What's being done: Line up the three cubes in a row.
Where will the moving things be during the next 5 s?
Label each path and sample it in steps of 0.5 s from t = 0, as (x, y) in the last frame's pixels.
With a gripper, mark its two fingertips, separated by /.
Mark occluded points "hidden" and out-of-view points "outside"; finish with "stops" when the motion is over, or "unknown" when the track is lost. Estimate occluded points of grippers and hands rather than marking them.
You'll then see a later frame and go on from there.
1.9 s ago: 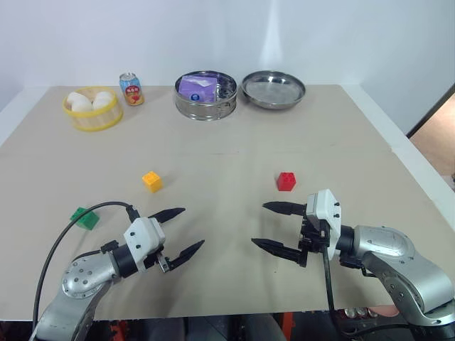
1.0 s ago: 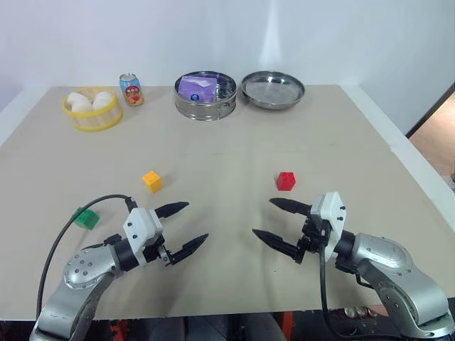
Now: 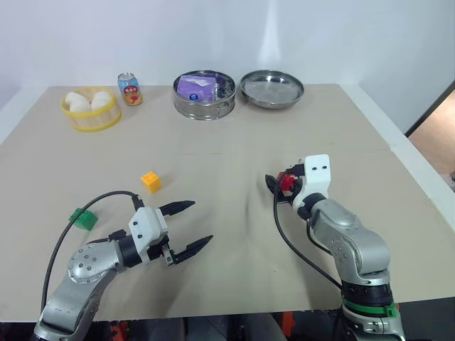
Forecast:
red cube: (286, 181) (288, 180) (284, 177) (261, 173) (242, 199) (239, 220) (230, 221) (231, 226) stops
left gripper: (196, 202)/(213, 235) (196, 203)/(214, 237) (196, 204)/(215, 239) (195, 208)/(213, 243) (188, 212)/(207, 246) (187, 212)/(206, 247) (187, 212)/(206, 247) (188, 213)/(206, 248) (168, 202)/(190, 231) (132, 182)/(161, 197) (114, 172)/(144, 185)
right gripper: (286, 170)/(266, 175) (292, 171)/(275, 179) (289, 170)/(273, 179) (265, 169)/(250, 178) (239, 191)/(237, 209) (234, 212)/(236, 231) (225, 211)/(227, 233) (223, 209)/(227, 241) (218, 186)/(219, 221) (207, 165)/(201, 201) (205, 158)/(196, 195)

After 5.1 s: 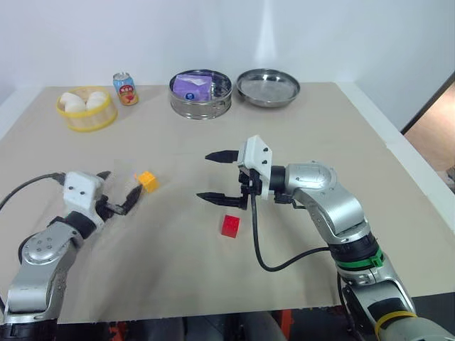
green cube: hidden (78, 220) (78, 220) (78, 220) (84, 219) (109, 216) (140, 218) (170, 220) (190, 223) stops
left gripper: (111, 171)/(141, 184) (58, 199)/(97, 203) (62, 206)/(97, 213) (71, 211)/(99, 219) (83, 215)/(102, 219) (108, 211)/(125, 220) (140, 212)/(153, 224) (173, 212)/(180, 228) (193, 214)/(198, 234) (193, 215)/(197, 236) (181, 203)/(184, 230)
right gripper: (205, 157)/(196, 194) (201, 158)/(194, 194) (202, 165)/(199, 202) (200, 179)/(204, 221) (204, 183)/(208, 224) (215, 179)/(217, 220) (222, 180)/(222, 220) (229, 181)/(227, 221) (233, 182)/(229, 221) (233, 182)/(228, 221) (229, 183)/(226, 222)

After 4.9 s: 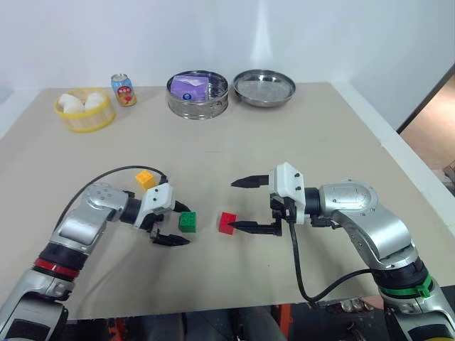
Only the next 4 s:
yellow cube: (146, 181) (146, 181) (146, 179) (145, 178) (144, 200) (145, 220) (148, 223) stops
left gripper: (191, 212)/(191, 242) (139, 167)/(158, 185) (135, 164)/(156, 179) (142, 169)/(158, 179) (151, 193)/(157, 206) (157, 213)/(157, 228) (159, 217)/(158, 232) (161, 217)/(160, 233) (164, 215)/(161, 239)

